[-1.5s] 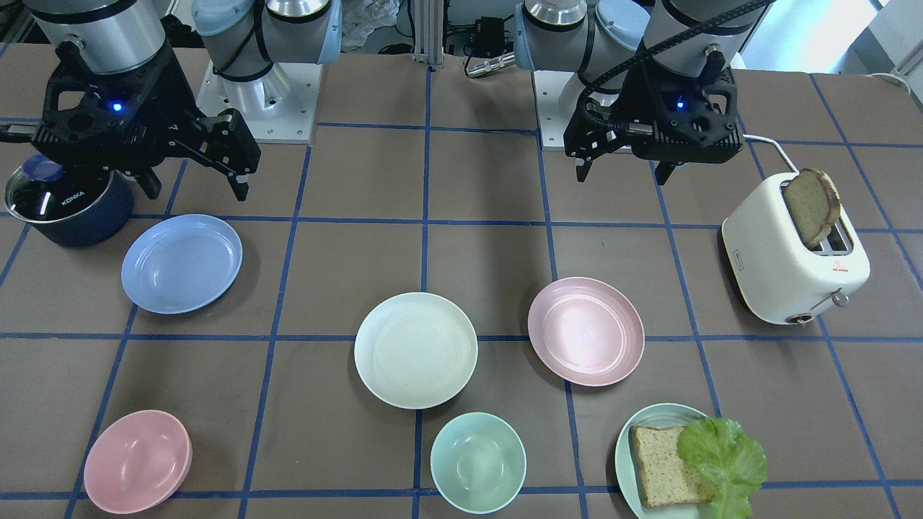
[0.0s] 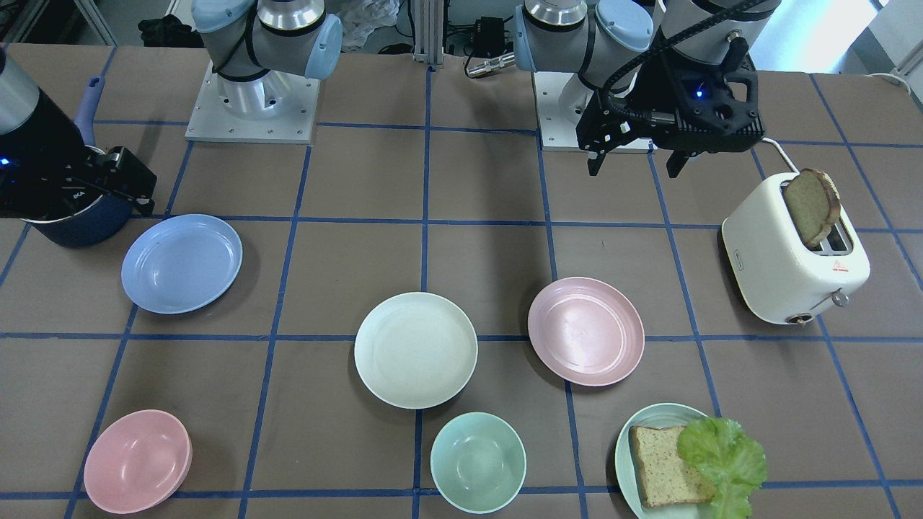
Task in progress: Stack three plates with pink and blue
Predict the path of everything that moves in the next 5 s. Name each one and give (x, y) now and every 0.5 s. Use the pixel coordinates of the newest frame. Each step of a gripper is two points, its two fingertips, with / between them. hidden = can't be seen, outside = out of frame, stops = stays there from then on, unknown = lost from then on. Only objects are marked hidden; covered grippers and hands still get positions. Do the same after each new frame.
blue plate: (182, 264) (182, 264) (182, 264) (182, 264) (182, 264) (182, 264) (172, 271) (157, 277) (127, 282) (122, 285) (130, 287)
pink plate: (586, 330) (586, 330) (586, 330) (586, 330) (586, 330) (586, 330) (574, 339) (540, 345) (454, 346) (424, 345) (423, 343)
robot's left gripper: (666, 174)/(594, 172) (656, 199)/(586, 198) (645, 220)/(579, 218) (616, 283)/(556, 281) (572, 317)/(519, 314) (548, 330)/(516, 330) (532, 335)/(527, 335) (495, 341)/(492, 341) (396, 342)/(393, 342) (348, 348)/(345, 348) (360, 338)/(357, 338)
robot's right gripper: (149, 211)/(79, 210) (119, 224)/(63, 224) (126, 250)/(75, 254) (141, 254)/(94, 256) (147, 260)/(102, 259) (148, 264)/(118, 263) (131, 267)/(126, 267) (109, 270)/(105, 270) (62, 271)/(59, 271) stops

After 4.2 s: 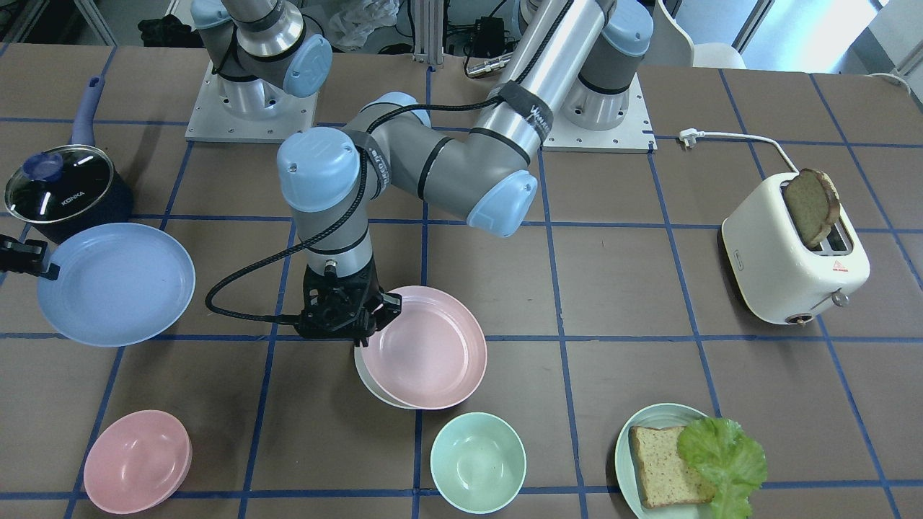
blue plate: (117, 284) (125, 286) (133, 288) (141, 290) (223, 304) (310, 320) (388, 333) (413, 332) (420, 333) stops
robot's left gripper: (367, 344)/(364, 344) (350, 347)/(347, 347) (363, 336)/(360, 336) (372, 333)/(350, 335) (440, 318)/(380, 320) (551, 254)/(484, 256) (585, 204)/(515, 203) (610, 205)/(540, 207) (612, 200)/(543, 202) (617, 199)/(548, 200) (621, 194)/(551, 195)
robot's right gripper: (55, 273)/(53, 273) (52, 276)/(49, 276) (61, 272)/(58, 272) (79, 277)/(76, 276) (139, 270)/(136, 270) (248, 280)/(245, 280) (339, 310)/(336, 309) (360, 307)/(358, 306) (369, 307)/(366, 306) (371, 311)/(358, 307) (352, 326)/(315, 318)

